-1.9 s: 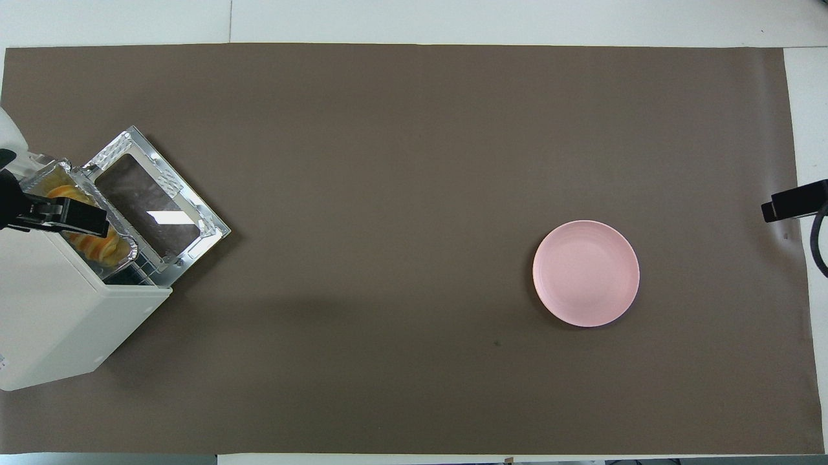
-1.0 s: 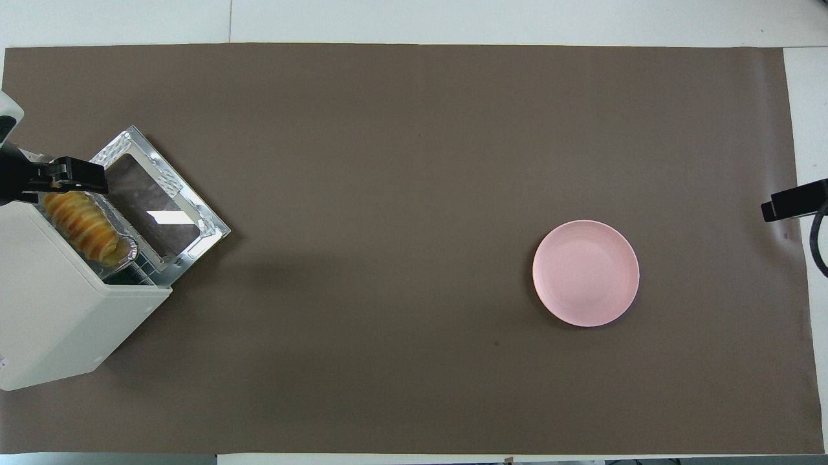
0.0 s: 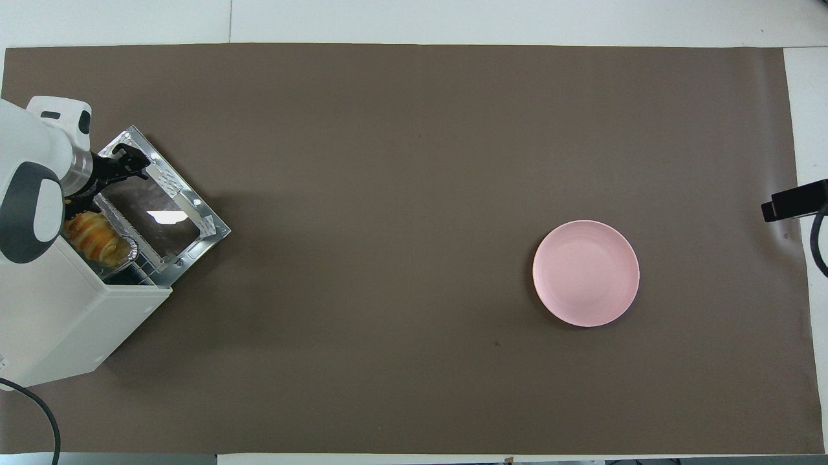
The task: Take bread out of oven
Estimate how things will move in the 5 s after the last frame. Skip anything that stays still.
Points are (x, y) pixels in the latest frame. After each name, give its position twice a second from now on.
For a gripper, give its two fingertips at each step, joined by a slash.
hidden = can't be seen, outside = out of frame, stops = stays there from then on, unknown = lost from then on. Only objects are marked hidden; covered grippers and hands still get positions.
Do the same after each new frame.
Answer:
aluminium foil tray: (78, 218) (90, 220) (153, 192) (272, 195) (336, 217) (365, 226) stops
golden ridged bread loaf: (84, 225) (95, 224) (159, 185) hidden hidden hidden (375, 222) stops
robot's left gripper: (139, 173)/(95, 204) (136, 189)/(114, 206) (189, 163)/(188, 163) (389, 214)/(388, 214) (401, 224)/(395, 224) (322, 162)/(269, 171) (124, 218)/(51, 226) (111, 259)/(37, 265) (117, 256)/(46, 259) (105, 256)/(32, 259) (104, 256)/(30, 260)
robot's right gripper: outside/(770, 211) outside/(770, 211) outside/(770, 211) outside/(770, 211) outside/(770, 211) outside/(769, 237) outside/(771, 248) outside/(769, 246) (648, 198)/(585, 199) (479, 197)/(429, 188) (433, 196)/(388, 185)

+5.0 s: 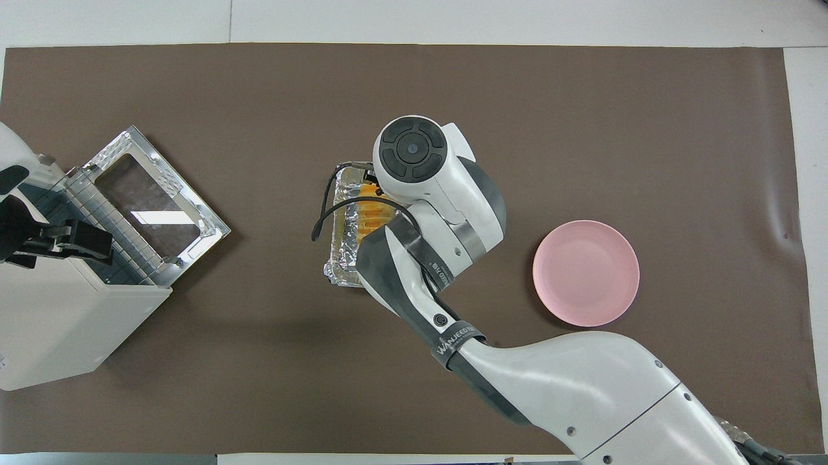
aluminium foil tray: (365, 226) (365, 226) (371, 223) (397, 204) (516, 142) (560, 145) (563, 156) stops
golden ridged bread loaf: (375, 222) (375, 222) (379, 222) (406, 203) (522, 143) (561, 144) (562, 154) stops
robot's right gripper: (432, 195)/(387, 184) (432, 215)/(391, 207) (413, 212)/(407, 211) (425, 189)/(424, 189) (553, 122)/(552, 121) (592, 122)/(591, 122) (589, 132)/(582, 134) (619, 124)/(575, 133) (579, 135)/(540, 143) (574, 139)/(542, 147) (561, 145)/(555, 147)

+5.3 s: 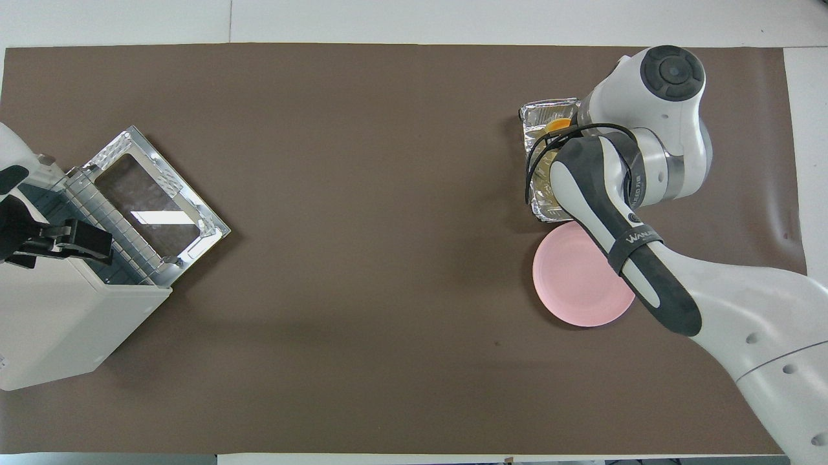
golden ridged bread loaf: (567, 156) (598, 181) (600, 236) (595, 268) (594, 272) stops
robot's right gripper: (570, 144)/(564, 146) (605, 160)/(601, 161) (600, 235)/(596, 235) (595, 256)/(590, 256) (594, 261)/(590, 262) (596, 263)/(583, 265) (616, 256)/(570, 264) (638, 228)/(586, 237) (729, 191)/(667, 205) (804, 188)/(733, 202) (824, 190)/(749, 205)

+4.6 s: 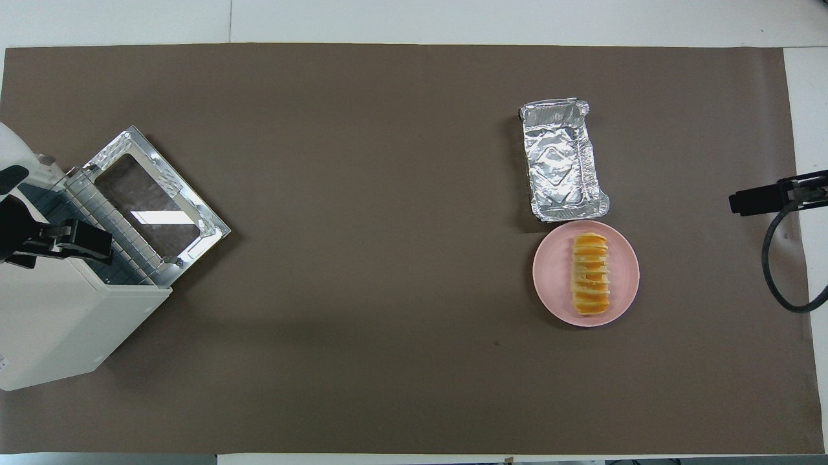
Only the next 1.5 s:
robot's right gripper: (809, 188)/(736, 202) outside/(756, 212) outside/(766, 241) outside/(759, 238)

